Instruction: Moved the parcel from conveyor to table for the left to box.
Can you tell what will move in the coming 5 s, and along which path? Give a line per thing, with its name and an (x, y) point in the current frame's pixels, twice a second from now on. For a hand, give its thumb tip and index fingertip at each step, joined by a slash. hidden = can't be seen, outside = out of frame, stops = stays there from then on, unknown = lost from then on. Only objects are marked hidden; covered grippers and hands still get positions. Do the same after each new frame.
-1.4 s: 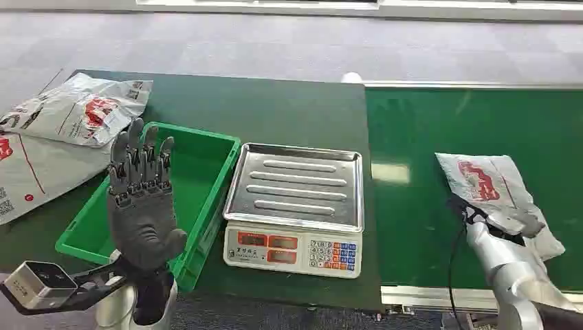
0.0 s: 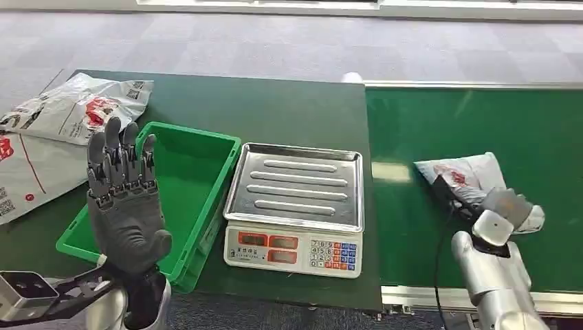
white plastic parcel with red print: (480, 191) (432, 168) (383, 146) (345, 141) (319, 144) (306, 149) (289, 168) (280, 176) (279, 178) (276, 180) (273, 185)
left robot hand: (165, 236)/(151, 136) (168, 230)/(158, 129) (171, 223)/(164, 122) (178, 218)/(169, 123) (171, 225)/(162, 131) (171, 228)/(162, 133) (171, 228)/(163, 135) (198, 218)/(192, 133) (243, 200)/(239, 129) (273, 191)/(291, 139) (280, 197)/(305, 165)
right robot hand: (475, 201)/(498, 191) (416, 176)/(420, 153) (357, 151)/(342, 116) (302, 163)/(280, 132) (280, 169)/(256, 141) (271, 180)/(244, 153) (262, 195)/(234, 140) (279, 199)/(264, 118) (314, 197)/(319, 90) (312, 188)/(344, 74) (304, 166)/(344, 62)

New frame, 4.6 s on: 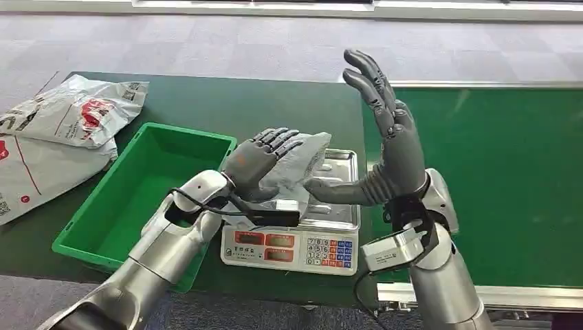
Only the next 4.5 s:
white plastic parcel with red print: (275, 181) (273, 186) (267, 188) (240, 157) (147, 118) (146, 128) (150, 137) (151, 143) (179, 195) (180, 196)
left robot hand: (277, 191)/(302, 142) (281, 198)/(305, 171) (283, 197)/(298, 179) (245, 156)/(254, 125) (140, 111)/(127, 70) (128, 119)/(80, 50) (123, 129)/(54, 44) (129, 129)/(58, 43) (198, 145)/(180, 98) (197, 139)/(176, 89)
right robot hand: (306, 185)/(344, 73) (303, 161)/(344, 59) (306, 151)/(351, 50) (319, 160)/(366, 67) (324, 167)/(376, 77) (325, 168)/(378, 78) (326, 167)/(380, 78) (325, 165)/(379, 76) (323, 164)/(374, 72) (323, 167)/(374, 78)

